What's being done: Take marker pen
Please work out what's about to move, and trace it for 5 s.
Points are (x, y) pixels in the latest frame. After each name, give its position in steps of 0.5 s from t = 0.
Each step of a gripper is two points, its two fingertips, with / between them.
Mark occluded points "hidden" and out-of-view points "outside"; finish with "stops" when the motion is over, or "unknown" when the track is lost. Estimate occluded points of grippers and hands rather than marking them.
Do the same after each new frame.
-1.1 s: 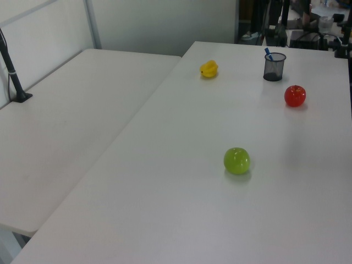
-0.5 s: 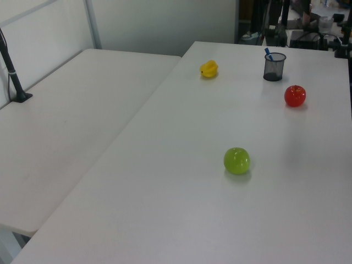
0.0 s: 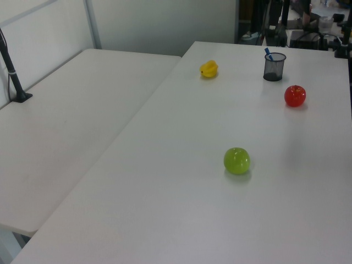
blue and white marker pen: (273, 63) (273, 63) (273, 63) (273, 63) (273, 63) (273, 63) (273, 63) (274, 63) (275, 62) (274, 56) (272, 43)
gripper: (271, 28)/(269, 36) (267, 26)/(264, 35) (265, 15)/(259, 24) (267, 13)/(257, 22) (267, 20)/(257, 29) (267, 29)/(259, 37) (271, 36)/(263, 43) (269, 44)/(263, 51) (266, 50)/(264, 52) (265, 44)/(263, 46) (263, 20)/(261, 22)

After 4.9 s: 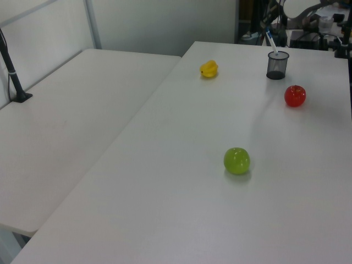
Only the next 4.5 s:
blue and white marker pen: (272, 42) (270, 46) (266, 62) (262, 95) (258, 125) (253, 136) (252, 139) (251, 141) stops
gripper: (263, 28)/(261, 30) (261, 19)/(258, 20) (250, 49)/(249, 50) (243, 84)/(242, 85) (241, 117)/(240, 119) (233, 129)/(232, 131) (234, 125)/(231, 133) (238, 96)/(232, 108) (267, 53)/(260, 64) (277, 37)/(269, 45)

